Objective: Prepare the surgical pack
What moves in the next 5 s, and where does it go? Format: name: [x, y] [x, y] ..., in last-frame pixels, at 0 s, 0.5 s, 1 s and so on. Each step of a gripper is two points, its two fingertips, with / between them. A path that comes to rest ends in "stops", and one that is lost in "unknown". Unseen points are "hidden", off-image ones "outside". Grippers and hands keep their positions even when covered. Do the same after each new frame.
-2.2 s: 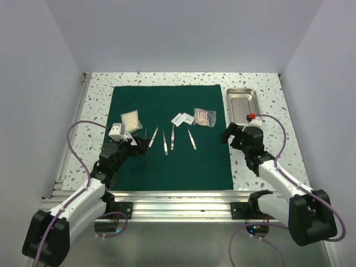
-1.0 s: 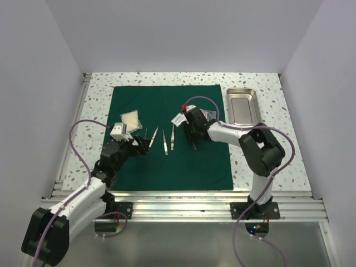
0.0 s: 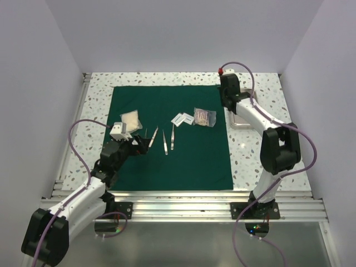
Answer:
curved steel tweezers: hidden [236, 104] [234, 111] stops
straight steel tweezers: [172, 137] [172, 137] [172, 137] [172, 137] [172, 137] [172, 137] [172, 137] [174, 137] [202, 122] [232, 105] [236, 112]
small white sachet: [178, 120] [178, 120] [178, 120] [178, 120] [178, 120] hidden hidden hidden hidden [183, 108] [183, 108]
robot's right gripper: [228, 100]/[229, 100] [236, 103]/[237, 103] [232, 108]/[234, 108] [232, 108]/[238, 108] [188, 121]/[198, 121] [175, 133]/[185, 133] [169, 130]/[178, 130] [174, 132]/[176, 132] [186, 120]/[188, 120] [234, 100]/[236, 100] [235, 110]/[237, 110]

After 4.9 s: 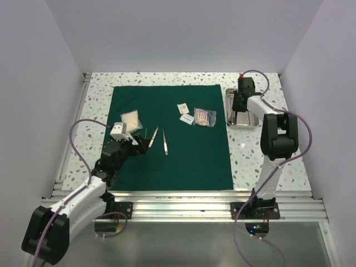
pointed steel tweezers: [165, 142] [165, 142] [165, 142] [165, 142] [174, 135] [190, 122] [223, 109] [233, 112] stops
robot's left gripper: [133, 140]/[149, 140] [133, 140]/[149, 140] [132, 139]/[148, 138] [126, 141]/[143, 139] [127, 141]/[143, 138] [127, 141]/[144, 139] [129, 142]/[145, 139] [130, 142]/[146, 140] [130, 142]/[146, 140] [127, 141]/[143, 138] [121, 141]/[138, 136]
robot's right gripper: [236, 110]/[237, 110] [230, 110]/[237, 110] [181, 119]/[191, 117] [163, 138]/[171, 136] [164, 139]/[167, 138] [182, 123]/[183, 123] [236, 103]/[237, 103] [232, 112]/[238, 113] [206, 104]/[214, 105] [160, 128]/[170, 128] [154, 131]/[163, 132]

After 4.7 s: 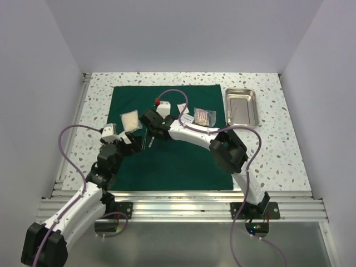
steel scalpel handle: [154, 137] [155, 137] [157, 136] [157, 136] [157, 136] [157, 136] [158, 136] [171, 129] [215, 110] [234, 109] [233, 113]
robot's left gripper: [124, 139]/[140, 136] [121, 141]/[137, 137] [121, 141]/[137, 137] [122, 142]/[138, 138] [122, 142]/[139, 138] [123, 142]/[139, 138] [123, 142]/[139, 138] [123, 142]/[139, 138] [125, 142]/[142, 139] [132, 143]/[149, 141] [138, 139]/[153, 138]
robot's right gripper: [154, 131]/[164, 132] [156, 133]/[163, 134] [160, 132]/[160, 132] [182, 116]/[188, 117] [150, 130]/[157, 130] [153, 131]/[160, 130] [155, 132]/[160, 132] [165, 130]/[166, 130] [223, 98]/[224, 98] [233, 106]/[235, 106] [230, 108]/[237, 109]

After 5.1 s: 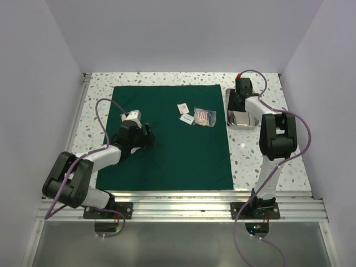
thin steel forceps: [145, 139] [148, 139] [154, 139] [157, 140] [165, 137] [206, 106] [229, 103] [235, 110] [238, 114] stops
robot's left gripper: [139, 139]/[154, 138] [148, 137]/[149, 137] [155, 137]/[155, 137] [158, 138]/[158, 138] [157, 140]/[160, 140] [143, 132]/[154, 133] [142, 135]/[153, 135] [142, 137]/[153, 136] [141, 136]/[153, 136] [141, 135]/[153, 135] [144, 131]/[156, 131]
robot's right gripper: [230, 108]/[237, 109] [210, 100]/[217, 100] [178, 116]/[189, 115] [156, 131]/[166, 131] [155, 135]/[156, 135] [201, 102]/[202, 102] [231, 90]/[232, 90] [234, 106]/[235, 106] [231, 105]/[238, 104] [202, 109]/[214, 108] [203, 115]/[213, 116]

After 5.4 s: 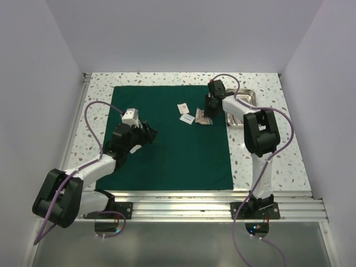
clear bag of swabs: [204, 117] [225, 104] [237, 98] [237, 102] stops
robot's left gripper: [145, 132]/[156, 132] [144, 132]/[156, 132] [144, 132]/[156, 131] [144, 132]/[156, 131] [144, 132]/[156, 132] [144, 132]/[155, 132] [146, 132]/[157, 131] [168, 117]/[175, 116] [183, 120]/[186, 119] [181, 122]/[184, 122] [180, 114]/[184, 114]
robot's right gripper: [205, 116]/[207, 116] [225, 102]/[227, 102] [247, 93]/[248, 94] [240, 106]/[240, 107] [237, 100]/[241, 107] [210, 92]/[218, 96] [192, 111]/[198, 114] [192, 116]/[197, 119] [191, 115]/[194, 117] [192, 117]/[196, 120] [191, 118]/[195, 121]

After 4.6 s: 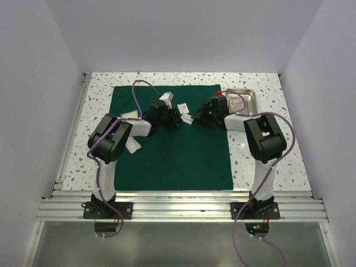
small white sachet: [183, 108] [183, 108] [183, 108] [185, 107] [185, 106] [185, 106] [185, 106] [185, 107] [182, 106] [184, 106] [215, 96]
white sachet with blue print: [187, 118] [187, 118] [187, 117] [225, 99] [237, 100] [236, 115] [236, 121] stops
robot's right gripper: [192, 118]/[196, 121] [190, 118]/[194, 121] [191, 118]/[191, 118] [226, 95]/[226, 95] [244, 100]/[244, 100] [238, 97]/[243, 102] [200, 94]/[206, 96] [191, 106]/[197, 108] [187, 107]/[189, 108] [190, 109]/[190, 109] [225, 98]/[225, 98]

